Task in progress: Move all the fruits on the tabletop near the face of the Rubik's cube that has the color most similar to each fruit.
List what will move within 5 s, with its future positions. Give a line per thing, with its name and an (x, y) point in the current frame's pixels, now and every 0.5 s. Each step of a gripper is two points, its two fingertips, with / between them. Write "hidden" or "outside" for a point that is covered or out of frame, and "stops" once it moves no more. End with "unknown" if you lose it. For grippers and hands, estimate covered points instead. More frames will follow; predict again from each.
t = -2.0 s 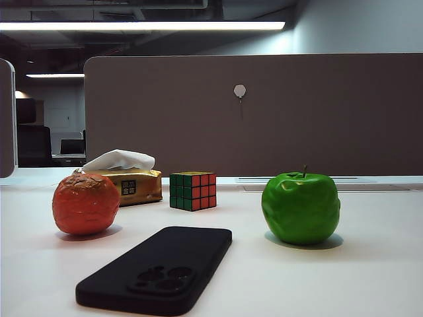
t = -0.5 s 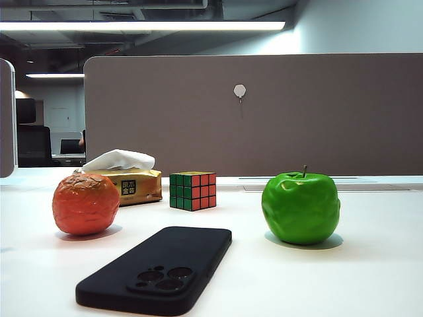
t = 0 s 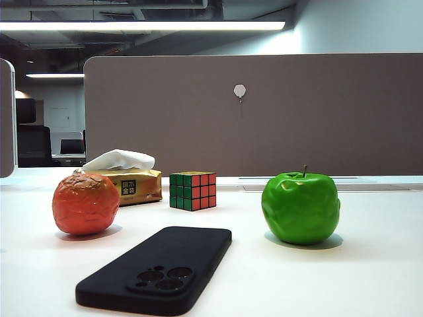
green apple: (301, 208) (301, 208) (301, 208) (301, 208) (301, 208) (301, 208) (291, 206) (276, 204) (262, 202) (244, 201) (216, 201)
robot's right gripper: outside (396, 99)/(396, 99) (372, 122)/(372, 122) (363, 157)/(363, 157) (349, 180)/(349, 180) (327, 196)/(327, 196) (328, 199)/(328, 199) (313, 202)/(313, 202) (298, 205)/(298, 205) (274, 193)/(274, 193) (254, 198)/(254, 198)

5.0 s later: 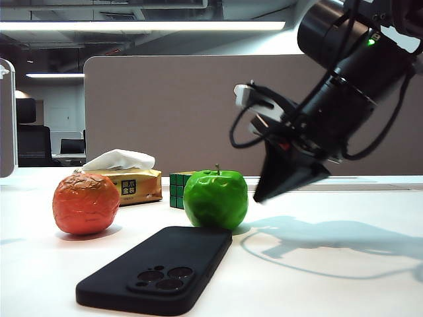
green apple: (215, 201) (215, 201) (202, 199) (190, 198) (181, 197) (168, 195) (160, 193) stops
robot's right gripper: (255, 199)/(255, 199) (251, 204)/(251, 204) (230, 206)/(230, 206) (206, 198)/(206, 198) (198, 199)/(198, 199) (186, 197)/(186, 197) (179, 191)/(179, 191) (178, 195)/(178, 195) (184, 199)/(184, 199) (193, 120)/(193, 120) outside

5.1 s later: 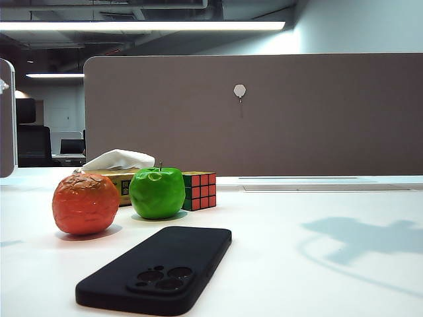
wrinkled red-orange fruit: (86, 204) (86, 204) (86, 204) (86, 204) (85, 203) (86, 204) (92, 204) (109, 206) (120, 210) (116, 213) (113, 213)
robot's left gripper: outside outside/(1, 96) (8, 135)/(37, 118) (42, 171)/(80, 161) (51, 175)/(90, 169) (70, 200)/(108, 194) (78, 199)/(116, 192) (83, 201)/(121, 189) (135, 166)/(171, 154) (133, 168)/(171, 158) (117, 181)/(156, 169)

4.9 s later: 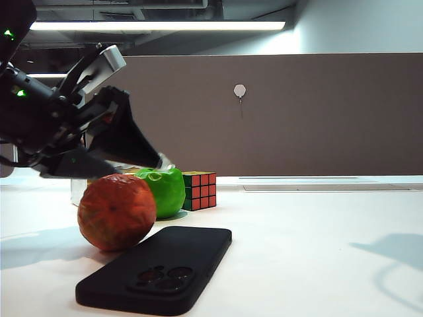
wrinkled red-orange fruit: (117, 212) (98, 217) (87, 215) (102, 190) (126, 155) (159, 136) (201, 143) (214, 150) (220, 156) (222, 163) (222, 163)
robot's left gripper: (122, 175)/(160, 164) (107, 200)/(147, 189) (81, 233)/(126, 225) (93, 218)/(129, 212) (125, 160)/(159, 148) (171, 147)/(202, 135) (202, 152)/(231, 142) (212, 151)/(241, 142) (217, 163)/(245, 156) (218, 169)/(246, 167) (219, 168)/(246, 167)

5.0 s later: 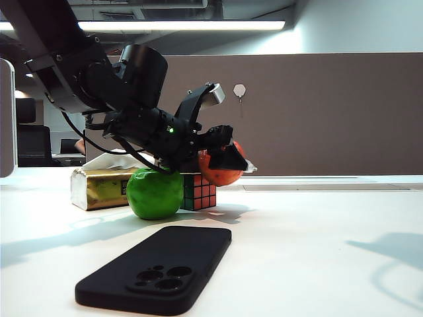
wrinkled red-orange fruit: (222, 163) (230, 184) (232, 186) stops
robot's left gripper: (219, 168)/(246, 167) (217, 166)/(251, 164) (218, 155)/(252, 152) (170, 26)/(190, 21) (126, 6)/(127, 6) outside outside outside outside outside outside

